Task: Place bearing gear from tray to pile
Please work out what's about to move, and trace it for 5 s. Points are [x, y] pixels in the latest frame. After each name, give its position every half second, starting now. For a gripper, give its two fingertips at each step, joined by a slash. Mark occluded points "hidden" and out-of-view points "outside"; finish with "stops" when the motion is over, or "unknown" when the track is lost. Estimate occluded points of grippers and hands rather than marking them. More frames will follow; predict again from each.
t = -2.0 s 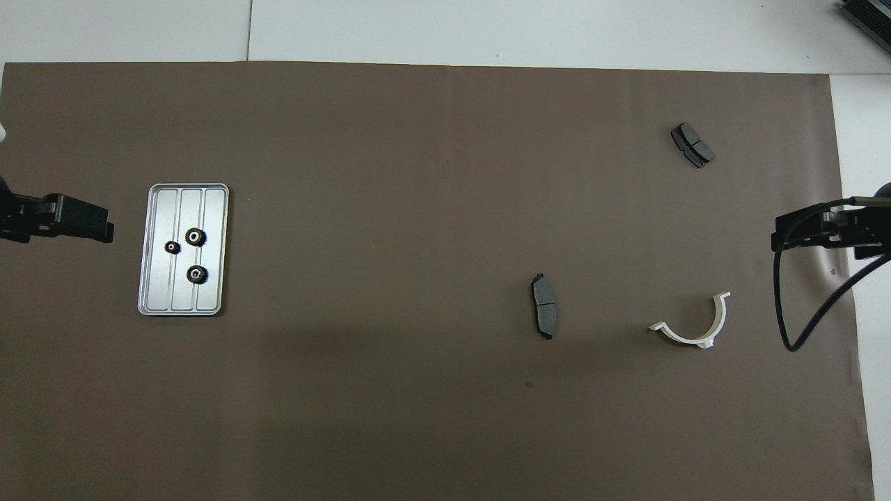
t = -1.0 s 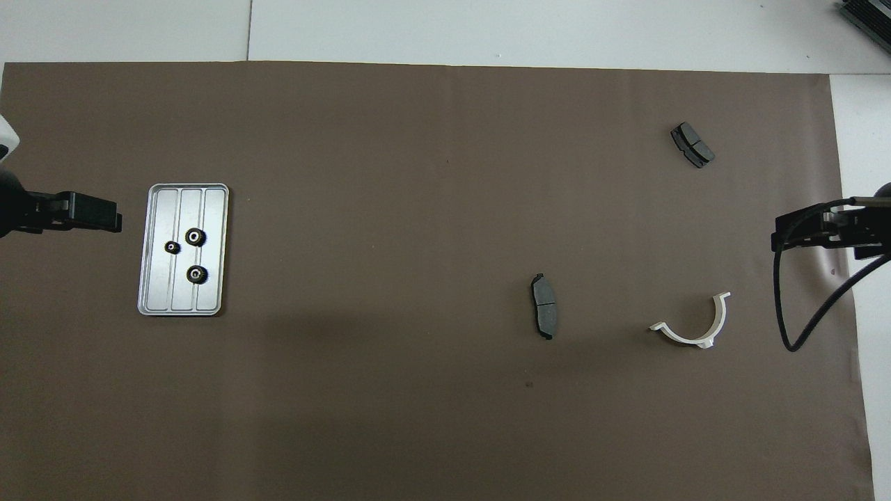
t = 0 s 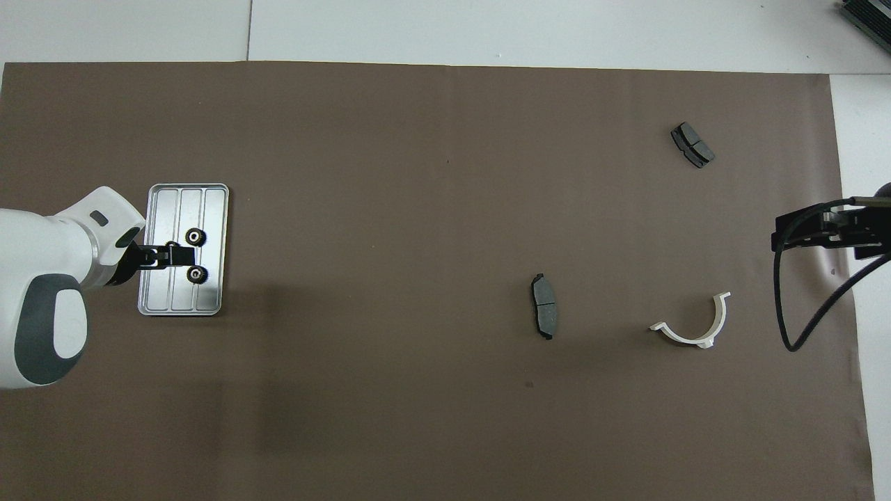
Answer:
black bearing gear: [198, 274] [198, 274] [198, 274] [194, 280] [191, 280] [240, 264] [331, 259] hidden hidden [436, 270] [436, 270]
robot's left gripper: [186, 256]/[131, 259] [202, 254]/[154, 257] [203, 259]/[171, 261] [201, 267]/[182, 269] [198, 268]/[182, 269] [240, 245]/[224, 246] [337, 247]/[321, 249] [425, 251]/[410, 254] [456, 255]/[424, 260] [429, 236]/[380, 244] [319, 210]/[266, 216]
robot's right gripper: [858, 249]/[779, 241] [858, 249]/[779, 241] [858, 249]/[779, 241] [858, 249]/[779, 241] [858, 249]/[779, 241] [858, 249]/[779, 241] [852, 243]/[775, 236] [811, 214]/[741, 209] [712, 190]/[655, 191] [639, 206]/[584, 208] [529, 232]/[476, 232]

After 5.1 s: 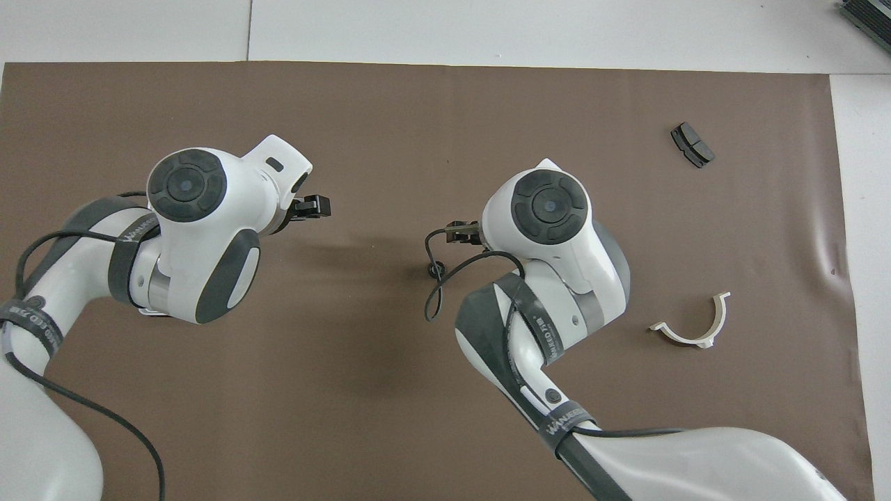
black bearing gear: [436, 270] hidden hidden hidden hidden hidden hidden hidden hidden [671, 232] hidden
black bearing gear: hidden [196, 237] [196, 237] [196, 237] [196, 237] [196, 237] [203, 236] [258, 234] hidden hidden hidden
robot's left gripper: [296, 208]/[243, 214] [223, 210]/[171, 213] [213, 226]/[162, 229] [215, 227]/[174, 229] [211, 229]/[174, 231] [208, 230]/[181, 232] [202, 228]/[183, 229] [287, 229]/[268, 231] [379, 254]/[361, 257] [449, 253]/[431, 256] [467, 241]/[418, 248]
robot's right gripper: [504, 241]/[452, 241] [464, 267]/[416, 270] [458, 269]/[419, 272] [455, 265]/[416, 268] [445, 264]/[428, 265] [488, 233]/[470, 233] [627, 203]/[608, 205] [678, 222]/[660, 224] [683, 226]/[664, 228] [702, 206]/[652, 212] [681, 203]/[629, 205]

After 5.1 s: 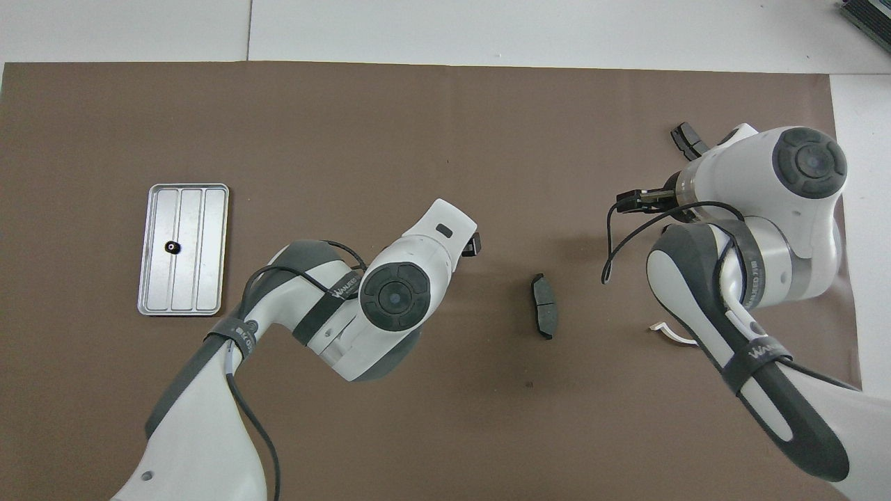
black bearing gear: hidden [448, 259] hidden hidden hidden hidden hidden hidden hidden hidden [626, 255]
robot's left gripper: [451, 233]/[401, 242] [317, 203]/[262, 211] [233, 210]/[179, 210] [188, 223]/[136, 221] [186, 239]/[148, 237] [186, 243]/[160, 242] [175, 235]/[163, 235] [244, 229]/[231, 229] [361, 251]/[349, 252] [412, 248]/[399, 248] [437, 255]/[409, 254]
robot's right gripper: [680, 203]/[627, 205] [612, 212]/[560, 212] [508, 238]/[458, 237] [477, 251]/[430, 251] [472, 259]/[432, 260] [461, 260]/[443, 260] [502, 230]/[484, 228] [622, 230]/[603, 231] [661, 248]/[643, 250] [642, 253]/[624, 254] [660, 239]/[610, 240]

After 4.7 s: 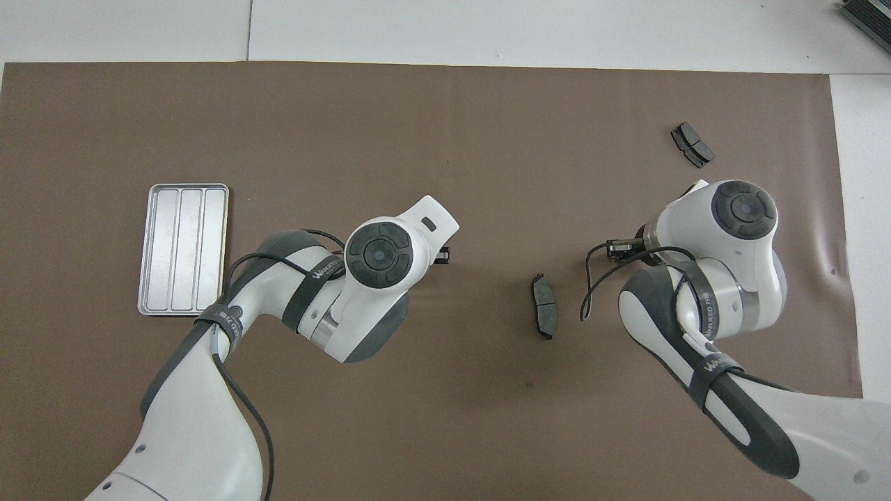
robot's left gripper: [426, 258]/[414, 257] [433, 238]/[388, 239] [323, 202]/[268, 202] [235, 207]/[176, 203] [140, 208]/[72, 203] [104, 239]/[28, 232] [91, 243]/[13, 236] [95, 241]/[17, 235] [84, 244]/[7, 239] stops
robot's right gripper: [645, 252]/[616, 253] [653, 228]/[601, 230] [562, 219]/[508, 218] [461, 247]/[412, 246] [453, 262]/[405, 263] [445, 265]/[412, 266] [441, 263]/[412, 264] [434, 261]/[422, 261] [444, 248]/[432, 248] [560, 185]/[547, 185] [642, 188]/[630, 189]

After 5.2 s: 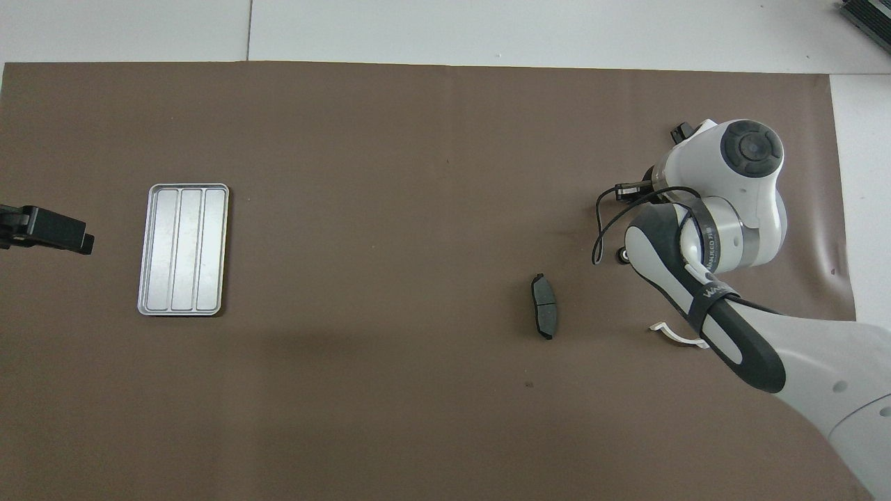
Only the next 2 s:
robot's right gripper: [643, 195]/[631, 196] [674, 183]/[627, 185] [752, 180]/[687, 177] [860, 233]/[782, 219] outside/[812, 247]

